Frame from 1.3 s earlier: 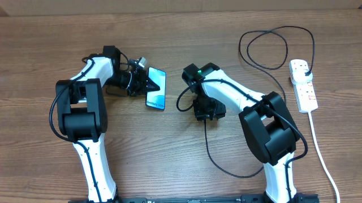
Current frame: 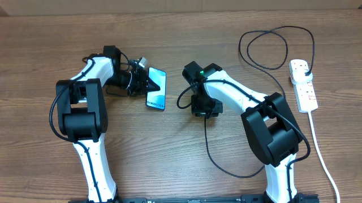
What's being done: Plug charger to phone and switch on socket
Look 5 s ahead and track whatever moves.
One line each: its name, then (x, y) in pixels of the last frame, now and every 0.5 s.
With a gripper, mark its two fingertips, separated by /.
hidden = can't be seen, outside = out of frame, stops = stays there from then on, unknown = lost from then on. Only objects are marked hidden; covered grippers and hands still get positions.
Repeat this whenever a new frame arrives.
blue Galaxy smartphone: (156, 89) (156, 89) (156, 89) (156, 89) (157, 89) (156, 83) (147, 69) (139, 58) (138, 53) (137, 48) (137, 46)
black charger cable: (273, 82) (272, 82) (272, 82) (272, 82) (272, 82) (271, 82) (264, 84) (255, 88) (250, 87) (247, 86) (247, 86)
robot's left gripper: (159, 89)/(159, 89) (159, 89)/(159, 89) (159, 89)/(159, 89) (159, 89)/(159, 89) (159, 90)/(159, 90) (160, 88)/(160, 88) (148, 67)/(148, 67) (142, 52)/(142, 52) (142, 50)/(142, 50) (142, 47)/(142, 47) (142, 46)/(142, 46)
robot's right gripper: (203, 116)/(210, 116) (203, 116)/(205, 116) (204, 115)/(204, 115) (203, 115)/(203, 115) (203, 115)/(203, 115) (201, 118)/(201, 118) (184, 119)/(184, 119) (162, 119)/(162, 119) (152, 104)/(152, 104) (149, 97)/(149, 97) (148, 99)/(148, 99)

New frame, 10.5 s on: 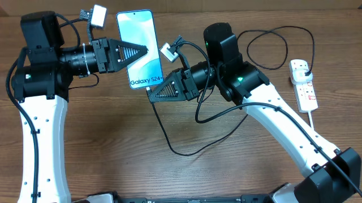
blue Galaxy smartphone: (140, 49) (139, 54) (143, 60) (140, 67) (139, 78) (140, 86) (140, 86) (141, 86) (141, 86) stops
black charger cable: (247, 86) (246, 87) (250, 89) (261, 90) (271, 86) (279, 83) stops
robot's left gripper: (147, 51)/(147, 51) (147, 55)/(147, 55) (148, 58)/(148, 58) (137, 69)/(137, 69) (133, 85)/(133, 85) (145, 87)/(145, 87) stops
robot's right gripper: (151, 98)/(151, 98) (150, 100)/(150, 100) (155, 103)/(155, 103) (205, 110)/(205, 110) (222, 120)/(222, 120) (223, 125)/(231, 124) (219, 128)/(226, 127) (222, 129)/(225, 128) (220, 129)/(226, 128) (219, 129)/(225, 128) (222, 129)/(222, 129)

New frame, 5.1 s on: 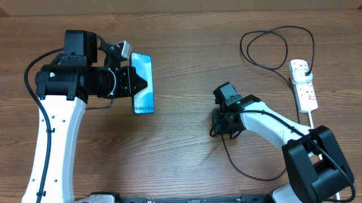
blue Galaxy smartphone: (143, 83) (149, 66) (155, 51) (162, 51) (170, 55) (169, 53) (172, 54) (172, 54) (172, 54) (171, 54) (169, 53)
black charger cable: (278, 83) (268, 84) (260, 86) stops
robot's left gripper: (146, 84)/(146, 84) (152, 60)/(152, 60) (162, 52)/(162, 52) (166, 51)/(166, 51) (175, 55)/(175, 55) (174, 53)/(174, 53) (177, 54)/(177, 54) (177, 54)/(177, 54) (177, 54)/(177, 54) (177, 54)/(177, 54) (174, 53)/(174, 53)
robot's right gripper: (221, 129)/(221, 129) (198, 120)/(198, 120) (187, 110)/(187, 110) (181, 112)/(181, 112) (180, 109)/(180, 109) (180, 109)/(180, 109) (180, 108)/(180, 108) stops

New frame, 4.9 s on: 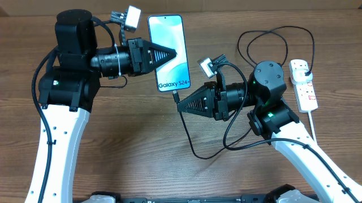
blue Galaxy smartphone: (169, 53) (169, 53) (165, 51) (164, 54) (146, 67) (109, 83) (72, 89) stops
black charger cable: (257, 86) (257, 86) (257, 85) (256, 86) (253, 87) (251, 86) (250, 86) (250, 86) (271, 80) stops
robot's left gripper: (174, 53)/(174, 53) (174, 53)/(174, 53) (171, 51)/(171, 51) (170, 53)/(170, 53) (149, 67)/(149, 67) (114, 80)/(114, 80) (74, 89)/(74, 89) (71, 94)/(71, 93) (71, 93)/(71, 93) (73, 92)/(73, 92) (74, 92)/(74, 91)
robot's right gripper: (179, 106)/(179, 106) (179, 105)/(179, 105) (179, 102)/(179, 102) (178, 99)/(178, 99) (184, 110)/(184, 110) (196, 117)/(207, 116) (140, 104)/(155, 94) (137, 110)/(142, 105) (197, 116)/(197, 116) (192, 111)/(209, 104) (179, 108)/(190, 102)

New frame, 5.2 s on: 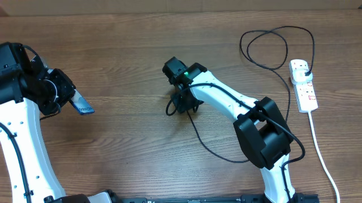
blue Galaxy smartphone: (71, 91) (71, 90) (76, 87) (90, 75) (114, 56) (134, 49) (149, 46) (159, 44) (163, 42) (165, 41) (167, 42)
black charger cable: (270, 80) (271, 80) (271, 80) (270, 80) (266, 81) (261, 82) (260, 80) stops
robot's left gripper: (74, 92)/(74, 91) (75, 91)/(75, 91) (75, 91)/(75, 91) (98, 73)/(98, 73) (115, 57)/(115, 57) (153, 46)/(153, 46) (161, 45)/(161, 45) (167, 41)/(167, 41) (168, 42)/(168, 42) (171, 42)/(171, 41) (172, 42)/(172, 41)
robot's right gripper: (182, 108)/(192, 103) (189, 107)/(190, 106) (189, 104)/(190, 103) (194, 96)/(194, 96) (184, 108)/(184, 108) (178, 102)/(178, 102) (176, 95)/(176, 95) (176, 94)/(176, 94) (176, 92)/(176, 92) (176, 92)/(176, 92) (178, 90)/(178, 90)

